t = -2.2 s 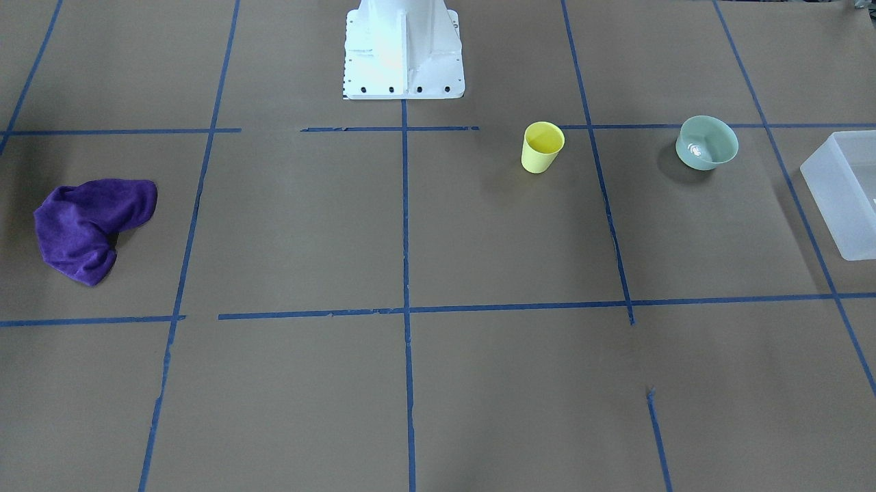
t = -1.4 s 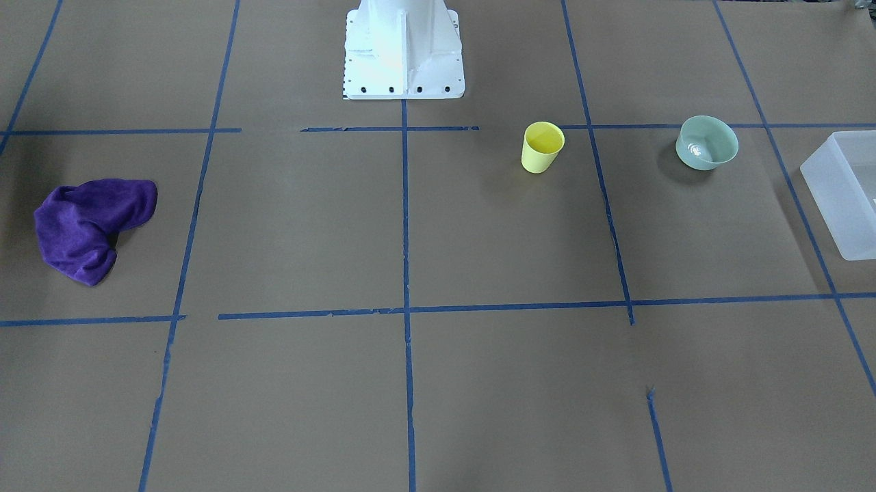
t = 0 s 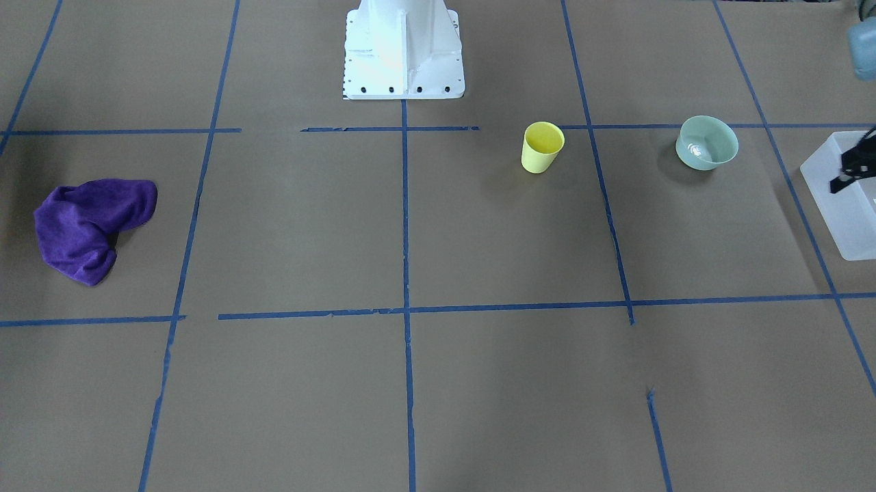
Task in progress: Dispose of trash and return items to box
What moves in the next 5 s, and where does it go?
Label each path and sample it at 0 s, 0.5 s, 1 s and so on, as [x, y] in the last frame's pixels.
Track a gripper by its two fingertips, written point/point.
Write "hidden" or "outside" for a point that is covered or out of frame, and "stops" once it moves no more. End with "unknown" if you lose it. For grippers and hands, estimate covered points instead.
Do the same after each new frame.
yellow cup: [542, 146] [542, 146] [542, 146] [542, 146] [542, 146] [541, 147] [540, 147] [571, 147] [669, 144] [731, 142] hidden
robot's left gripper: [831, 198]/[776, 180] [678, 139]/[629, 124] [601, 113]/[557, 102] [592, 129]/[550, 123] [585, 148]/[544, 143] [578, 149]/[538, 146] [564, 153]/[535, 150] [552, 147]/[551, 147] [641, 143]/[640, 143] [861, 164]/[858, 163] outside

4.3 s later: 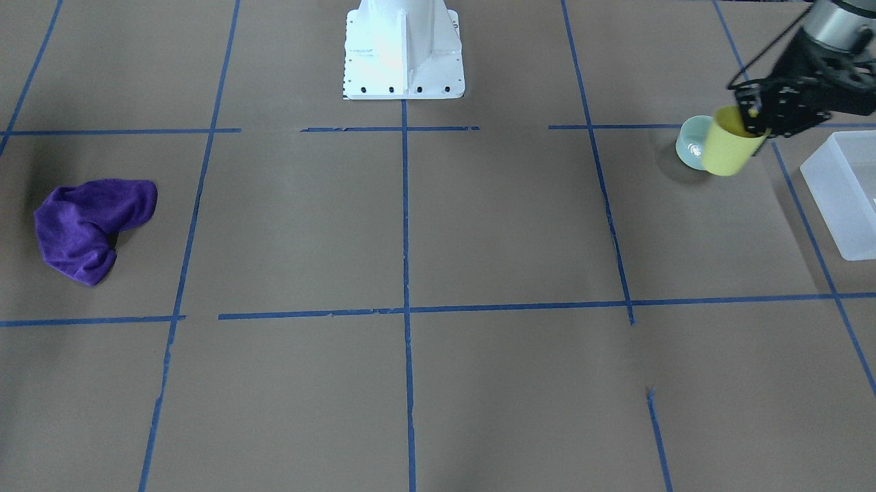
yellow cup: [731, 142] hidden hidden hidden hidden [862, 193] stops
robot's left gripper: [776, 156]/[774, 155] outside outside outside outside/[875, 203] outside/[869, 200] outside outside outside outside outside
robot's right gripper: outside outside outside outside outside outside [31, 198]/outside [81, 191]/[26, 199] [97, 210]/[45, 220] [88, 219]/[69, 223] [51, 197]/[49, 198]

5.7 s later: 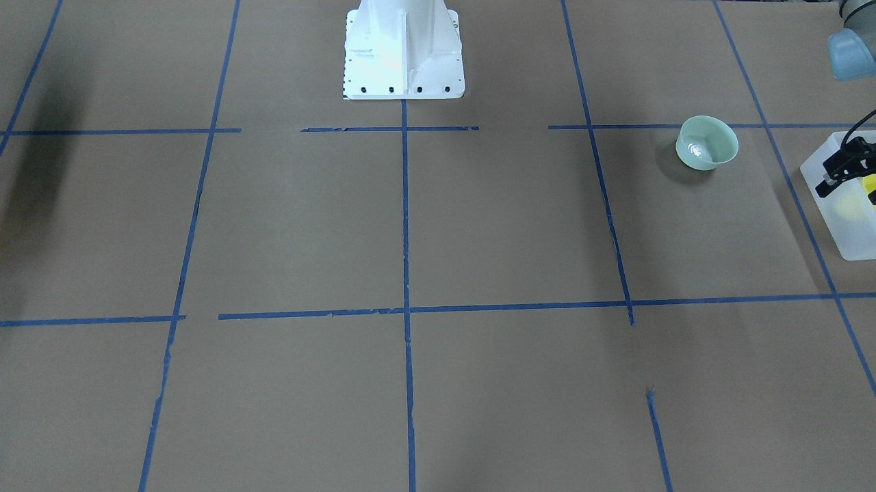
robot's left gripper: [867, 202]/[819, 195] [860, 203]/[813, 195] [858, 203]/[811, 195] [829, 209]/[781, 197] [772, 188]/[729, 177] [737, 157]/[697, 149] [751, 147]/[711, 142] [745, 148]/[706, 142] [731, 147]/[700, 141] [712, 145]/[709, 144] [710, 129]/[709, 129]

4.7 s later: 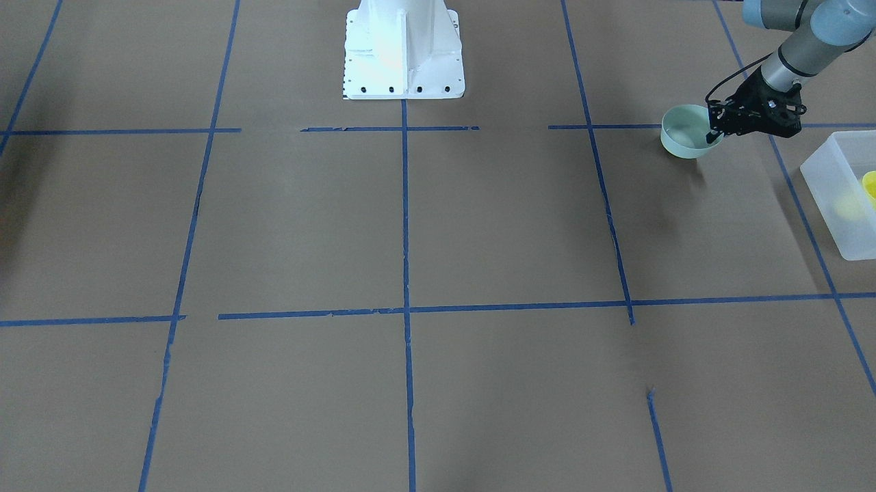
pale green bowl: [690, 131] [740, 130] [789, 129] [814, 128] hidden hidden hidden hidden hidden hidden hidden
robot's left gripper: [708, 142]/[706, 142] [731, 122]/[730, 121] [806, 137]/[804, 137] outside outside outside outside outside outside outside outside

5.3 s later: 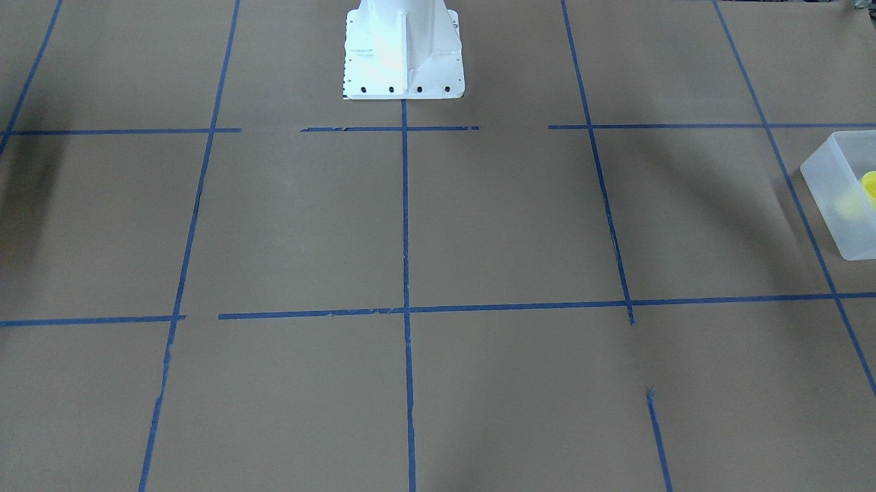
robot's left gripper: outside outside outside/[873, 150] outside/[836, 148] [874, 156]/[824, 146] [874, 157]/[823, 147] [856, 162]/[806, 149] [851, 166]/[802, 152] [853, 169]/[803, 154] [855, 167]/[806, 152] [856, 175]/[806, 161]

